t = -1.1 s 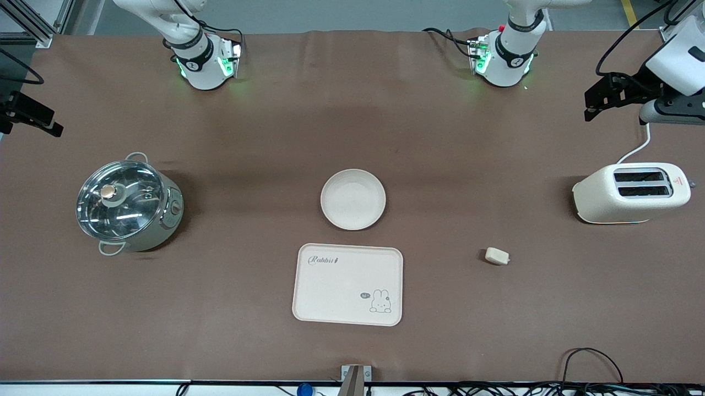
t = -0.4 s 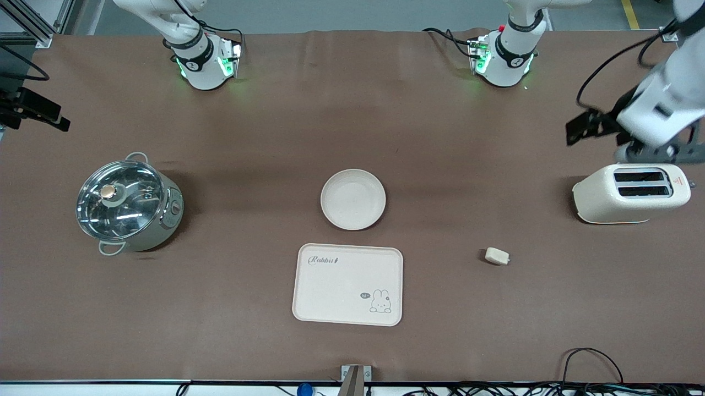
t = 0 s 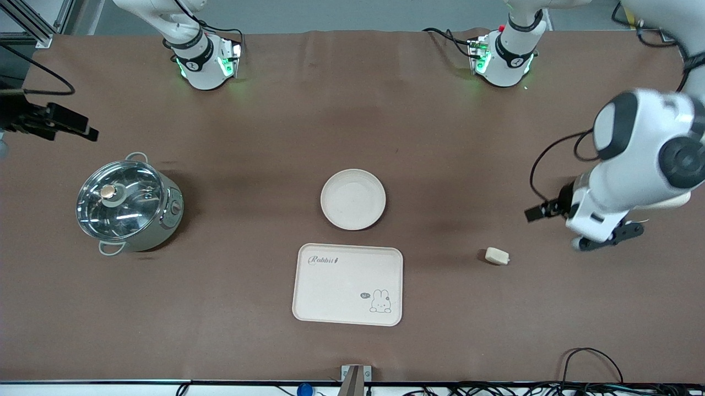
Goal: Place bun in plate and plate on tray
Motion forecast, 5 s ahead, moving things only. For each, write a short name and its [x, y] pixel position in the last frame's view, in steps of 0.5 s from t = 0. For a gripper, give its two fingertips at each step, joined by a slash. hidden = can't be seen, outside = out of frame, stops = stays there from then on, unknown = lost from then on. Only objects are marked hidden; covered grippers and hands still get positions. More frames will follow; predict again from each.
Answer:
small white bun: [497, 256] [497, 256] hidden hidden hidden hidden hidden [353, 209] [354, 214] [357, 221] [349, 249]
round cream plate: [352, 199] [352, 199] [352, 199] [352, 199] [352, 199] [352, 199] [352, 199] [353, 200] [354, 203] [357, 210] [351, 237]
robot's left gripper: [530, 219]/[564, 207] [510, 257]/[530, 235] [501, 266]/[516, 243] [488, 259]/[497, 245] [455, 249]/[458, 244] [356, 209]/[361, 203] [347, 214]/[358, 201] [376, 228]/[404, 210] [539, 211]/[578, 199] [616, 149]/[666, 145] [608, 104]/[658, 99]
robot's right gripper: [60, 138]/[98, 138] [126, 166]/[158, 167] [205, 188]/[230, 190] [267, 186]/[292, 190] [292, 187]/[317, 191] [303, 188]/[326, 192] [314, 190]/[325, 192] [319, 192]/[323, 192] [322, 193]/[323, 193] [327, 199]/[328, 200] [320, 224]/[321, 224]

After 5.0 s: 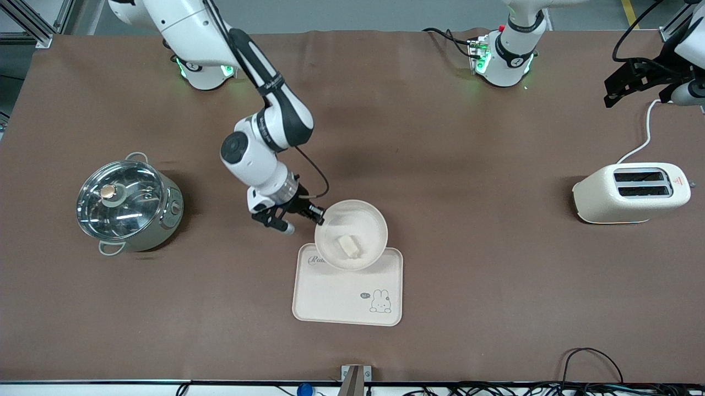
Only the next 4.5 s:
small white bun: [349, 246] [344, 278] [344, 282] [345, 286] stops
round cream plate: [351, 234] [347, 267] [347, 271] [347, 275] stops
robot's left gripper: [609, 104]/[659, 100] [601, 105]/[651, 102] [600, 109]/[648, 106] [600, 113]/[648, 111] [601, 118]/[650, 115] stops
robot's right gripper: [321, 222]/[322, 222] [317, 254]/[318, 254] [318, 260]/[319, 260] [318, 263]/[319, 263] [316, 264]/[322, 266] [301, 260]/[320, 268] [296, 259]/[318, 271] [232, 259]/[254, 276] [106, 232]/[127, 254] [49, 177]/[83, 192]

